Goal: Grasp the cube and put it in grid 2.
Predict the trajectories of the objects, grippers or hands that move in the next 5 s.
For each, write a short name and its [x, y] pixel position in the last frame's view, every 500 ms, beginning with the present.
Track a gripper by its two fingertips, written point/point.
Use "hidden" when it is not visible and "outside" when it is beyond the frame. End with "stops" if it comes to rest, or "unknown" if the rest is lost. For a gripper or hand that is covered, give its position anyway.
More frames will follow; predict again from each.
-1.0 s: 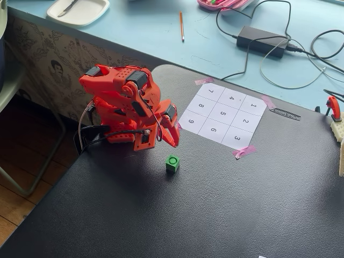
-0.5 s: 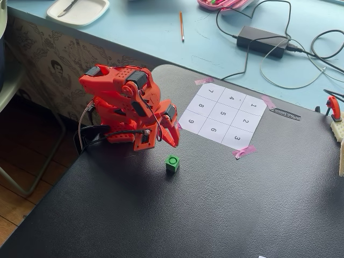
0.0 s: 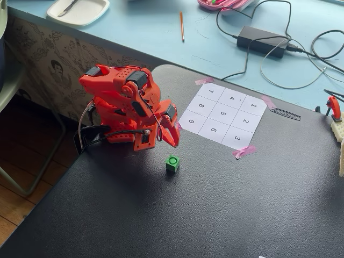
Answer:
green cube: [173, 163] [173, 163] [173, 163] [173, 163] [173, 163] [170, 162] [168, 161] [167, 161] hidden hidden [245, 109]
red robot gripper: [175, 147]/[177, 146] [175, 147]/[177, 146] [175, 147]/[177, 146] [169, 144]/[176, 144] [170, 142]/[192, 146] [167, 151]/[186, 152] [163, 159]/[179, 158] [168, 160]/[180, 157] [205, 130]/[211, 124] [241, 101]/[242, 92] [243, 110]/[245, 102]

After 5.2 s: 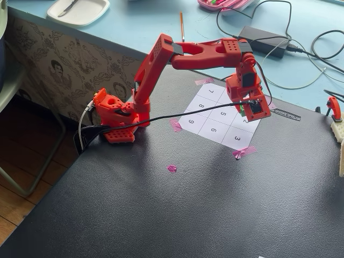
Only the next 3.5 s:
green cube: [245, 109] [245, 119] stops
red robot gripper: [243, 114]/[246, 106] [243, 125]/[246, 116] [243, 127]/[248, 111] [241, 102]/[248, 89] [190, 119]/[210, 116] [167, 137]/[183, 138] [172, 142]/[181, 141] [177, 146]/[180, 145]

